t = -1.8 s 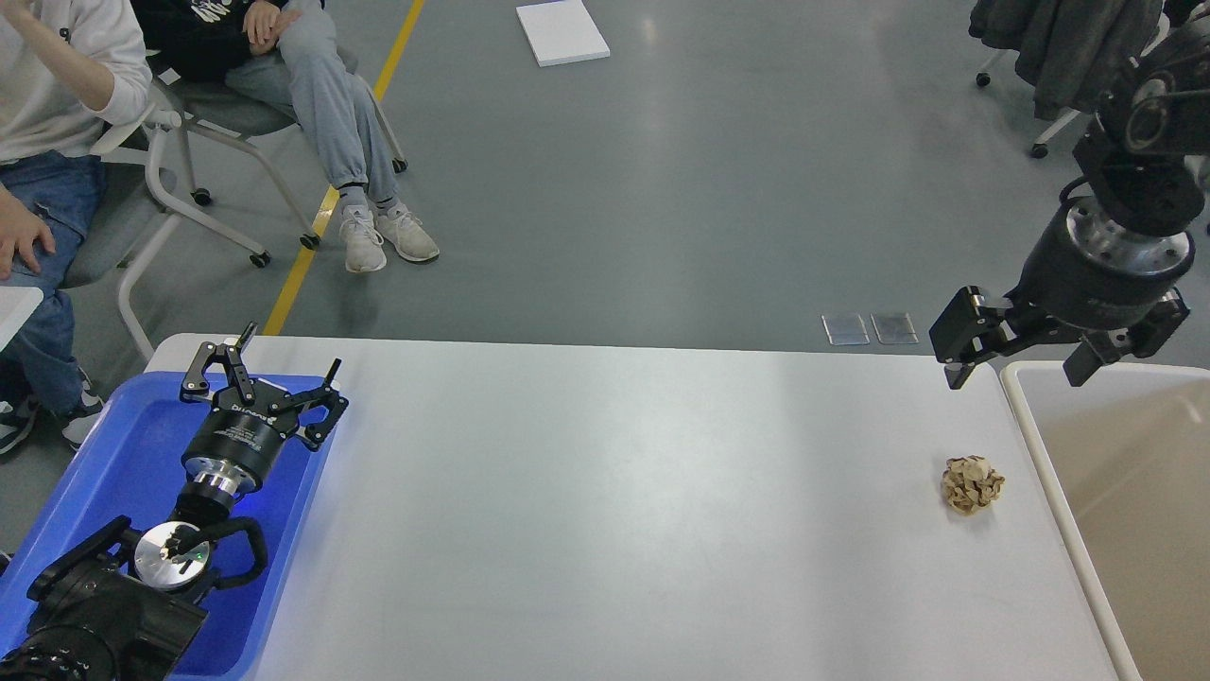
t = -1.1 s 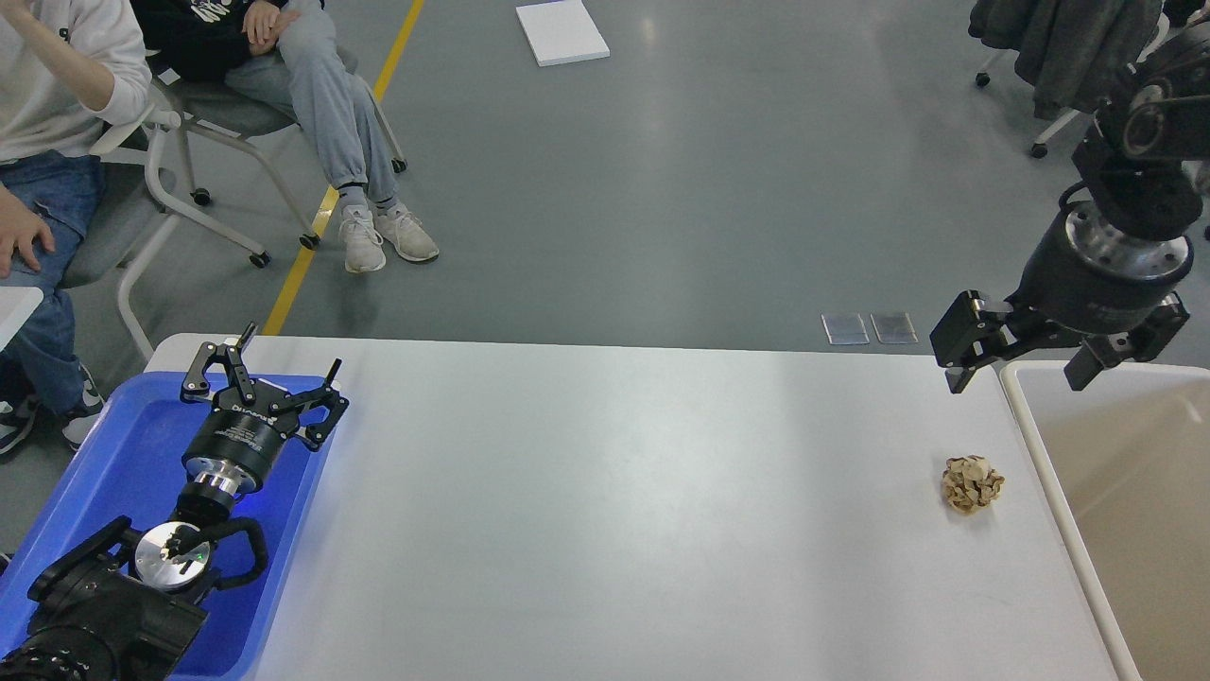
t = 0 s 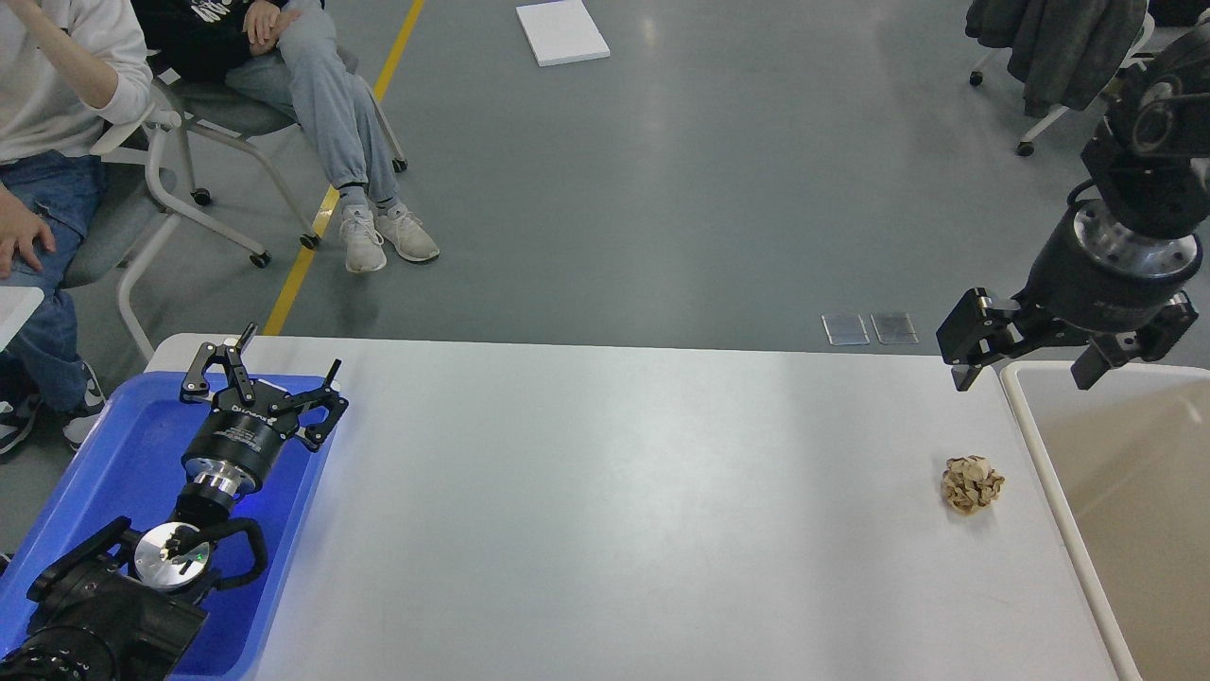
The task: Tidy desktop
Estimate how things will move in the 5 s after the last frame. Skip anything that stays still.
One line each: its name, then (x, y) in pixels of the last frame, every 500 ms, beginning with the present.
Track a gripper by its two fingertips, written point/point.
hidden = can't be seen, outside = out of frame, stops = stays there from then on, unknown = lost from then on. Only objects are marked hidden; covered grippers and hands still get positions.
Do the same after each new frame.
robot's right gripper: (941, 364)/(1047, 367) (943, 358)/(1050, 362) (943, 369)/(1049, 373) (930, 368)/(1026, 381) (951, 399)/(1037, 421) (968, 424)/(1050, 450) (971, 440)/(1047, 469) (961, 431)/(1033, 465) (933, 436)/(1000, 469) (942, 436)/(1010, 469) (936, 446)/(1002, 478)

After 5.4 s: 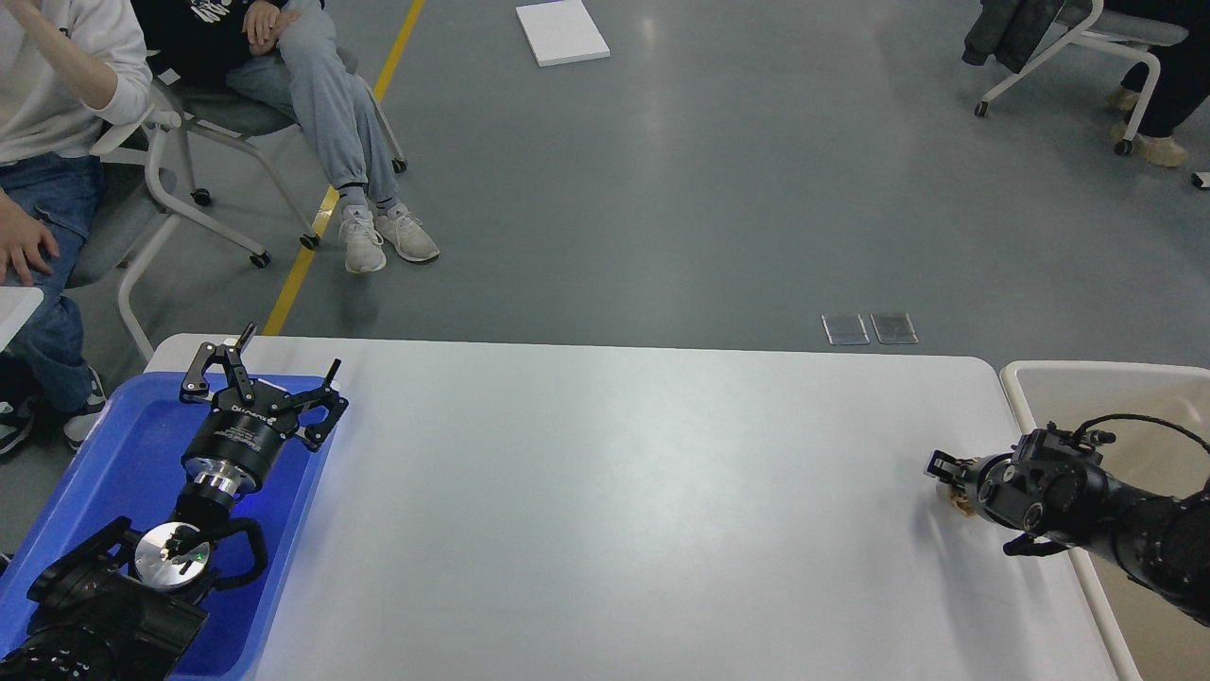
crumpled brown paper ball: (974, 486) (971, 485) (968, 475) (969, 437) (978, 392) (1012, 324) (1053, 291) hidden hidden hidden hidden
robot's right gripper: (947, 458)/(989, 478) (964, 474)/(964, 474) (959, 464)/(959, 464) (956, 425)/(956, 425) (956, 376)/(956, 376) (982, 292)/(982, 292) (1016, 256)/(1016, 256) (1137, 292)/(1137, 292) outside outside outside

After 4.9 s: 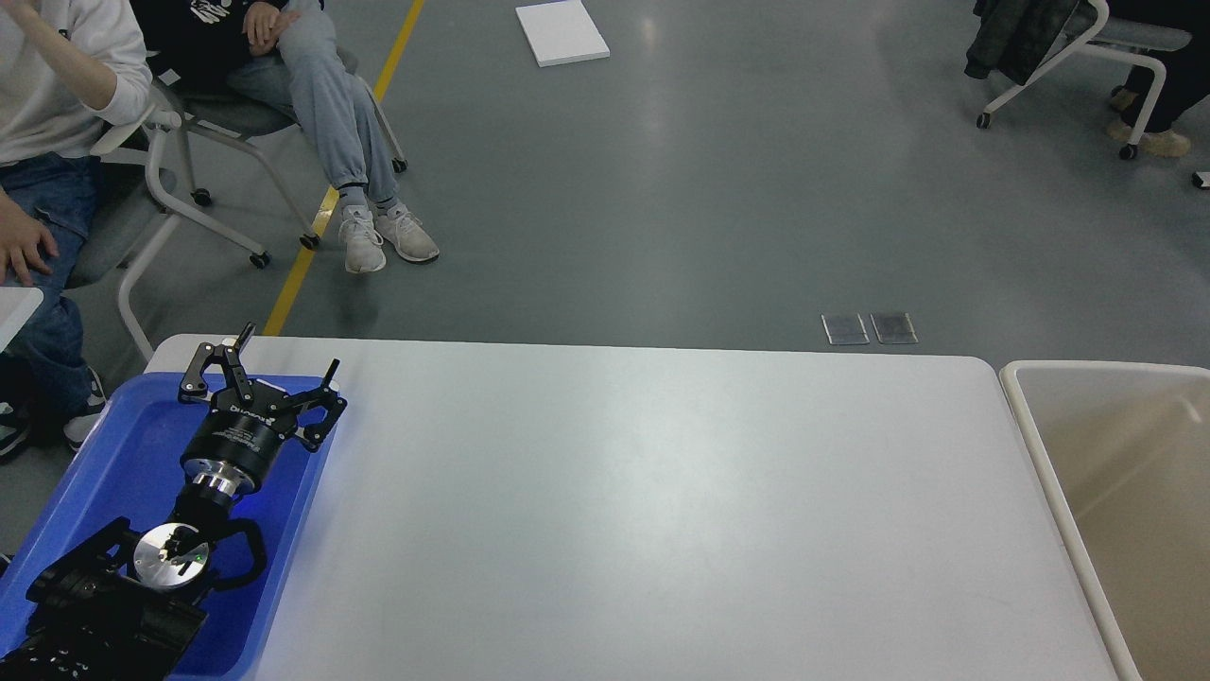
robot's right gripper: outside outside outside outside outside outside outside (1080, 341)/(1071, 415) (1057, 241)/(1007, 307) (1067, 209)/(1001, 269) (1057, 219)/(982, 272)

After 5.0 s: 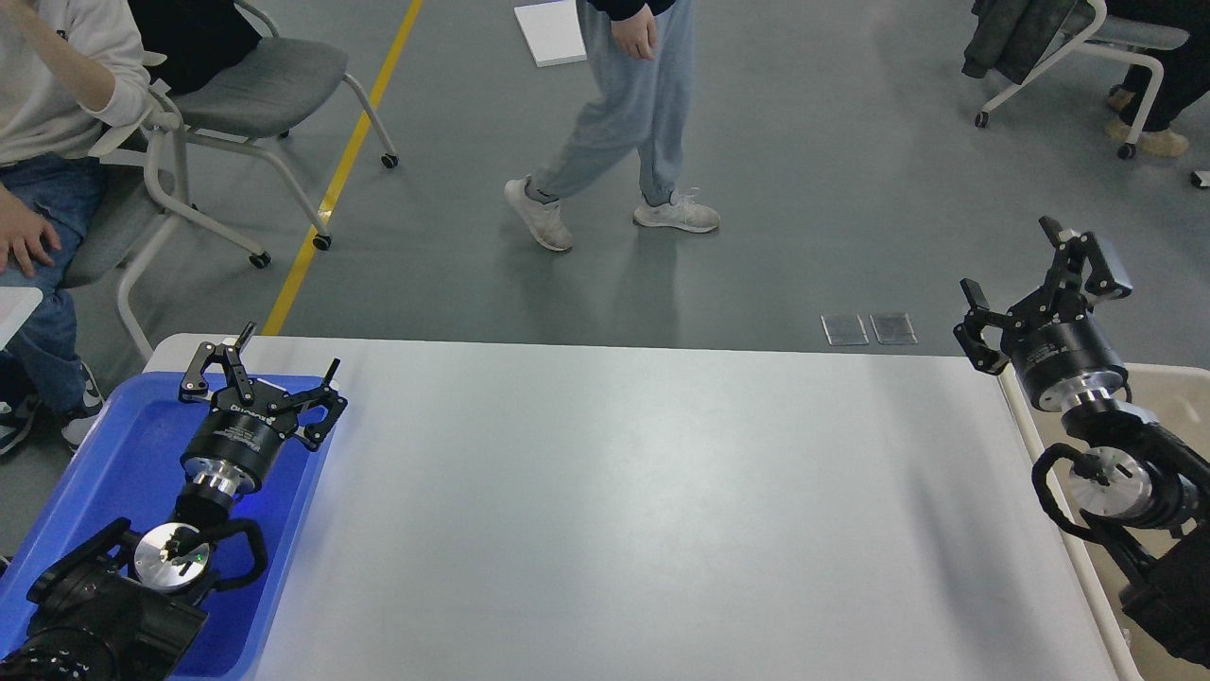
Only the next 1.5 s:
robot's right gripper: (1062, 216)/(989, 270) (1028, 263)/(952, 311) (1064, 272)/(980, 312) (1041, 276)/(958, 311)

